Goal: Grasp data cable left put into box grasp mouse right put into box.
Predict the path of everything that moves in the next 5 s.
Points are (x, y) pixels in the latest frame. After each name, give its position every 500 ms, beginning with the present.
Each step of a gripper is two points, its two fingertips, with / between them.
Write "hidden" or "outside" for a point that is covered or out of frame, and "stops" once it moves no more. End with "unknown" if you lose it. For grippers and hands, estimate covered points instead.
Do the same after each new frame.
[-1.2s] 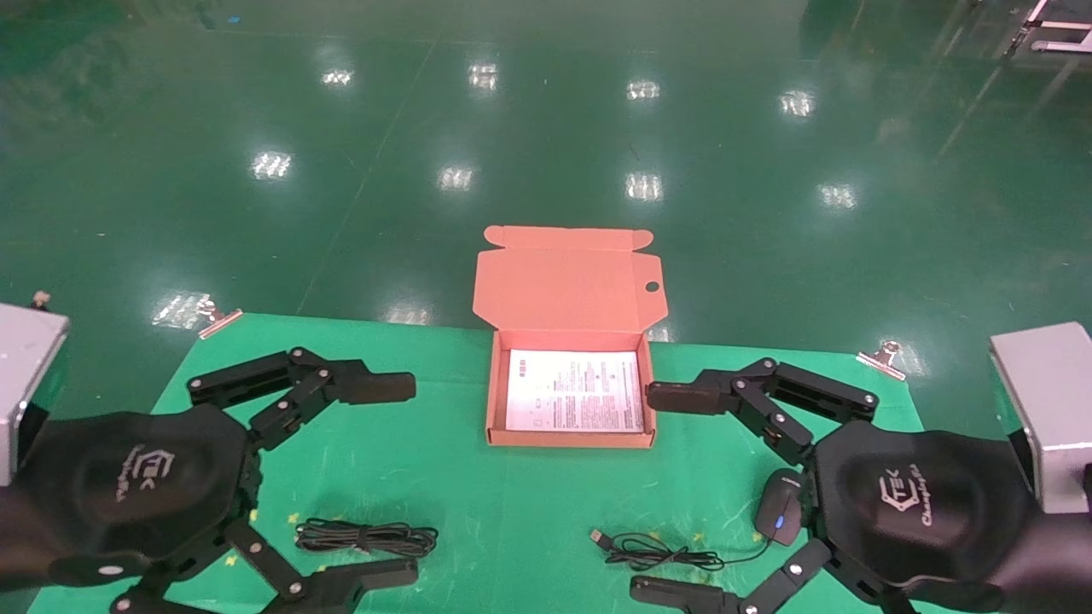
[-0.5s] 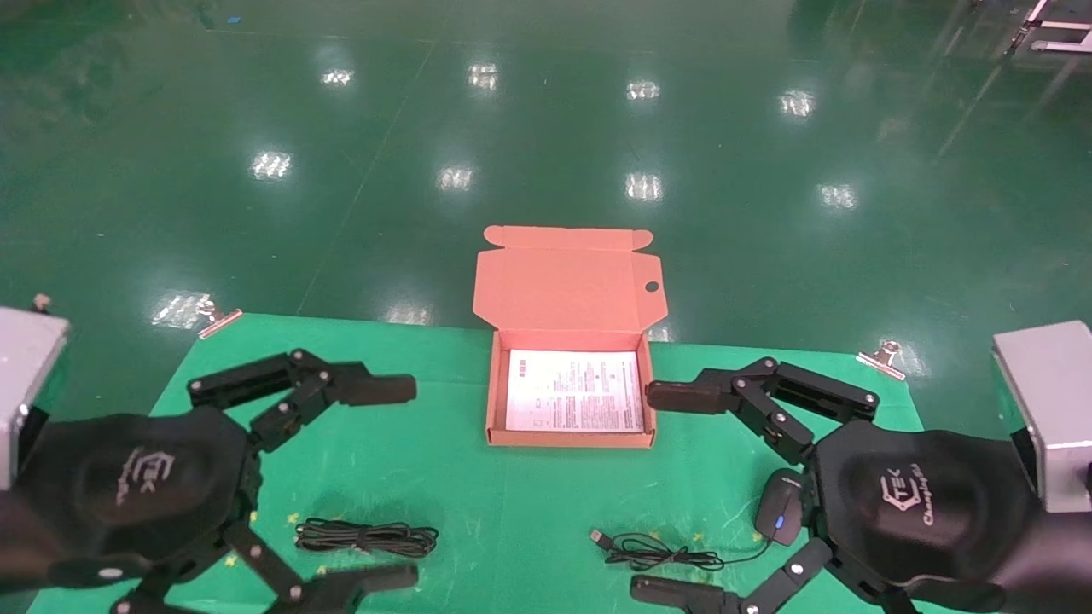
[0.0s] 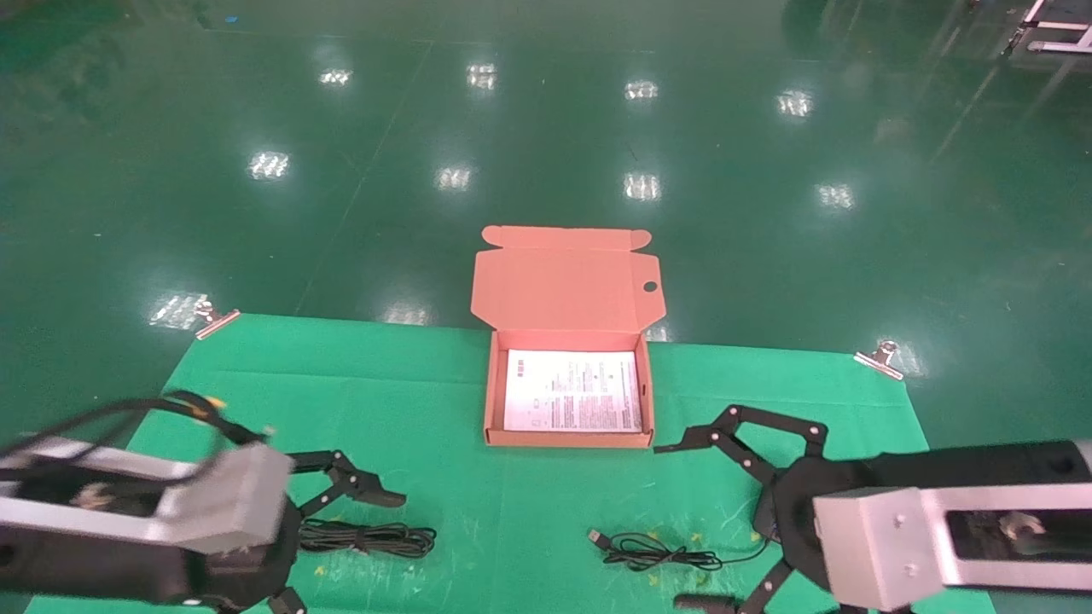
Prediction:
bundled black data cable: (367, 539) (367, 539) (367, 539) (367, 539) (367, 539) (367, 539) (367, 537) (368, 532) (367, 475) (383, 337) (412, 226)
black wired mouse: (780, 508) (780, 508) (780, 508) (780, 508) (780, 508) (780, 508) (780, 508) (780, 508) (757, 473) (687, 360) (608, 248)
robot's left gripper: outside/(414, 512) (337, 604)/(365, 516) (361, 582)/(380, 509) (369, 581)/(380, 513) (350, 575)/(359, 509) (351, 570)/(359, 511) (356, 561)/(361, 522) (359, 550)/(361, 535) (355, 485)/(357, 476) (388, 319)/(389, 311) (409, 231)/(409, 221)
robot's right gripper: (673, 602)/(664, 474) (740, 576)/(700, 495) (733, 593)/(698, 520) (704, 594)/(682, 523) (698, 582)/(677, 516) (697, 578)/(677, 518) (690, 568)/(676, 528) (684, 556)/(679, 541) (693, 451)/(692, 446) (643, 230)/(643, 225) (549, 139)/(549, 133)

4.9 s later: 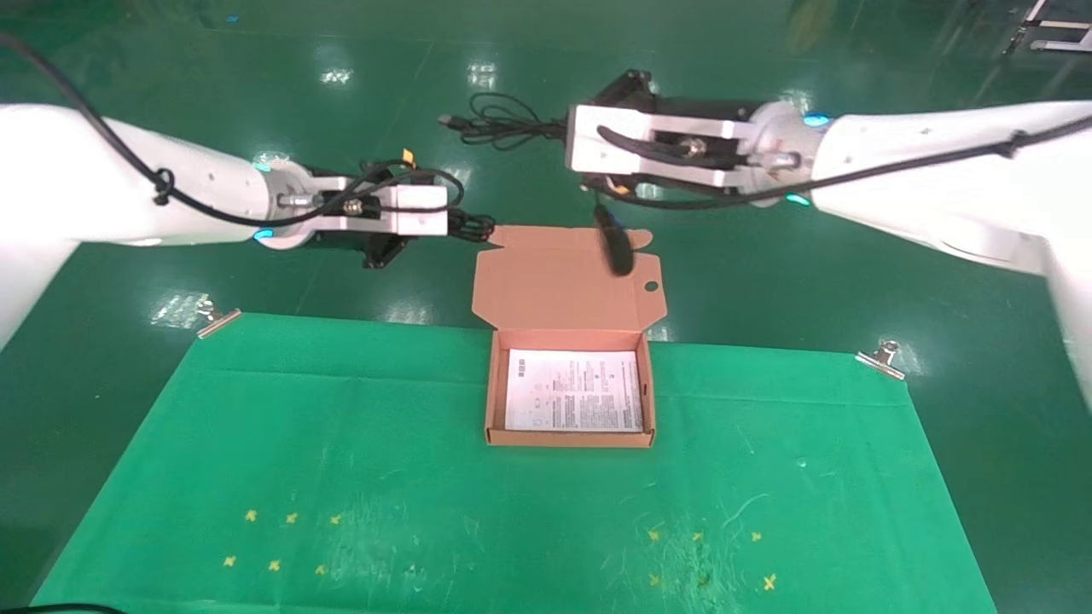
bundled black data cable: (420, 222) (382, 242) (344, 262) (321, 276) (321, 279) (386, 301) (468, 328) (549, 355) (568, 366) (574, 374) (576, 379)
black wired mouse: (614, 241) (581, 279) (549, 318) (535, 359) (550, 405) (554, 414) stops
robot's left gripper: (408, 238)/(409, 229) (391, 247)/(392, 238) (333, 284)/(333, 275) (303, 292)/(303, 283) (302, 293)/(303, 284) (358, 301)/(359, 292) (462, 312)/(463, 303) (540, 360)/(542, 352) (557, 372)/(558, 363) (552, 369)/(554, 353) (484, 280)/(486, 240)
robot's right gripper: (560, 146)/(560, 140) (534, 159)/(534, 154) (517, 249)/(517, 245) (521, 307)/(522, 303) (576, 360)/(578, 356) (598, 369)/(600, 362) (675, 341)/(682, 318) (757, 343)/(775, 295) (775, 357)/(797, 299) (774, 357)/(797, 298) (786, 309)/(807, 243)

